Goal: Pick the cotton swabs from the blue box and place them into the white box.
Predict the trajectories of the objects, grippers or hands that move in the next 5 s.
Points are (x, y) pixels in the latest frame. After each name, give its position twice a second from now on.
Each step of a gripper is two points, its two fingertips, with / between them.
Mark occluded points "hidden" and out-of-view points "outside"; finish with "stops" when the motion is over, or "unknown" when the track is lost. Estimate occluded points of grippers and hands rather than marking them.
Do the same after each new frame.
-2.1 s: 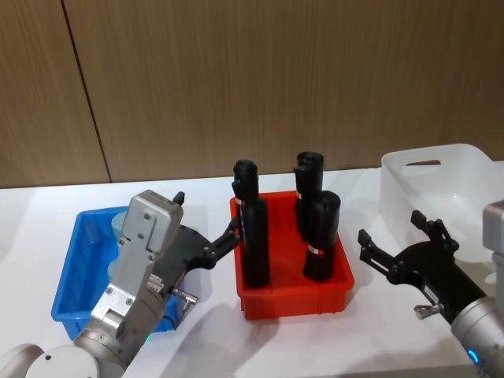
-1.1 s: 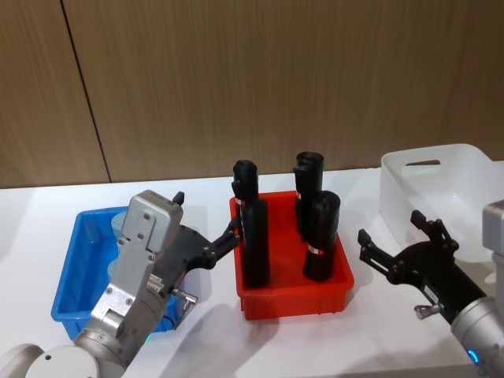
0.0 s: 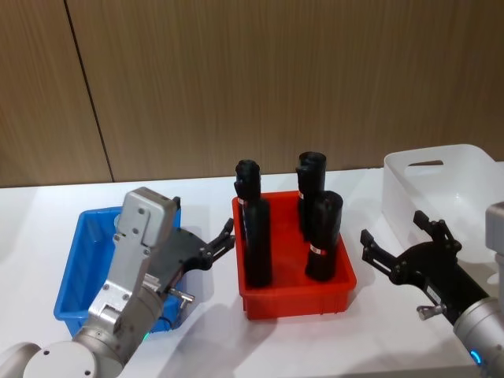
cotton swab jar with blue lid: hidden hidden (126, 280) (126, 280) (126, 280) (128, 280) (130, 280) (129, 277) (133, 259) (154, 233) (187, 214)
robot's left gripper: (182, 196)/(233, 218) (156, 205)/(206, 221) (131, 219)/(179, 229) (109, 236)/(156, 243) (106, 239)/(152, 245) (111, 244)/(155, 250) (120, 252)/(155, 256) (120, 255)/(149, 257) (122, 230)/(152, 235) (145, 195)/(175, 204) (181, 178)/(210, 190)

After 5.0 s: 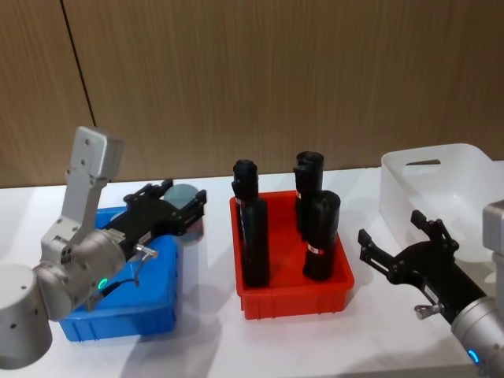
cotton swab jar with blue lid: (184, 214) (228, 208) (262, 205) (272, 203) (276, 203) stops
robot's left gripper: (178, 179)/(208, 190) (225, 170)/(253, 183) (261, 165)/(287, 179) (272, 163)/(298, 177) (276, 163)/(301, 177) stops
robot's right gripper: (369, 228)/(420, 210) (369, 228)/(420, 210) (369, 228)/(420, 210) (368, 228)/(419, 210) (349, 235)/(396, 214) (325, 236)/(368, 214) (304, 229)/(345, 209) (290, 225)/(330, 205) (280, 223)/(320, 203) (272, 220)/(311, 198) (272, 214)/(299, 199)

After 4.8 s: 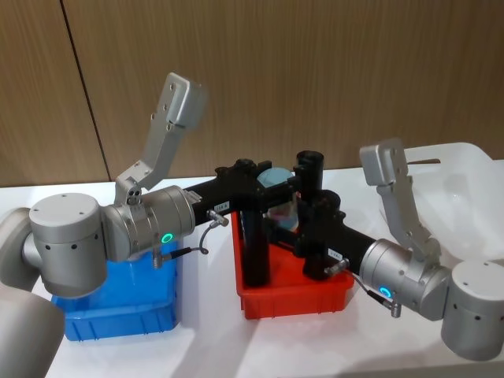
cotton swab jar with blue lid: (278, 202) (279, 200) (281, 198) (290, 198) (325, 191) (376, 179) (429, 167) (457, 172) (458, 212) (469, 236) (472, 241)
robot's right gripper: (272, 216)/(303, 199) (272, 213)/(298, 198) (271, 212)/(297, 196) (275, 211)/(302, 197) (315, 204)/(343, 193) (376, 184)/(405, 177) (430, 174)/(461, 169) (450, 177)/(481, 173) (454, 183)/(485, 180) (450, 186)/(495, 180) (453, 182)/(499, 177)

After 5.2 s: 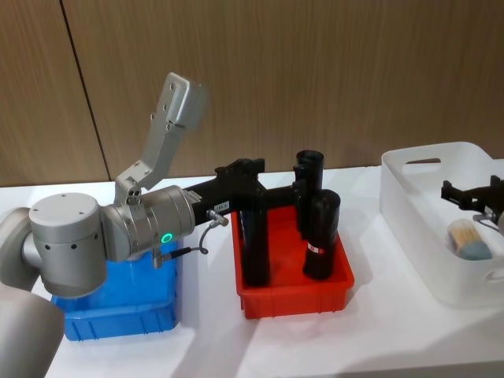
robot's left gripper: (270, 159)/(309, 181) (270, 159)/(309, 181) (270, 159)/(309, 181) (255, 166)/(296, 189) (227, 178)/(272, 202) (202, 187)/(250, 211) (189, 191)/(240, 215) stops
robot's right gripper: (454, 180)/(501, 174) (458, 173)/outside (460, 168)/outside (450, 175)/(498, 168) (425, 190)/(473, 180) (400, 207)/(449, 193) (374, 224)/(424, 207) (369, 228)/(420, 210) (369, 229)/(420, 210) (371, 238)/(418, 218) (358, 239)/(400, 217)

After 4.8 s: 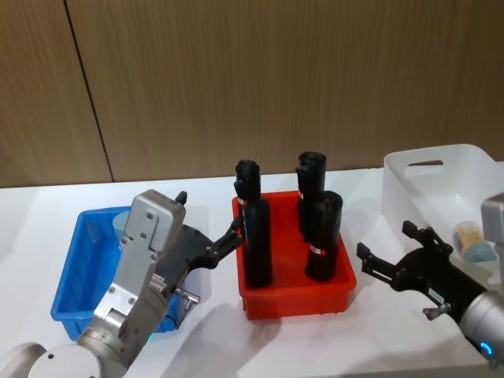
black garbage bag roll: (324, 235) (322, 235) (321, 235) (321, 235) (321, 235) (320, 235) (315, 223) (347, 197) (388, 169) (430, 140) (475, 147)
robot's right gripper: (364, 242)/(408, 221) (347, 233)/(387, 211) (329, 226)/(365, 204) (318, 219)/(353, 199) (311, 213)/(345, 193) (306, 210)/(327, 197) (304, 197)/(322, 186) (318, 161)/(338, 149) (366, 122)/(389, 111) (426, 103)/(453, 94) (474, 114)/(502, 107)

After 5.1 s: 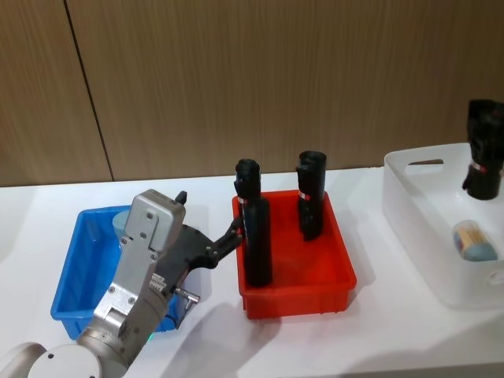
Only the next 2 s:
cotton swab jar with blue lid: (474, 242) (474, 242) (448, 240) stops
black garbage bag roll: (484, 150) (501, 165) (490, 232) (486, 235) (484, 238)
robot's right gripper: (480, 117)/outside (502, 131)/outside (500, 142)/outside stops

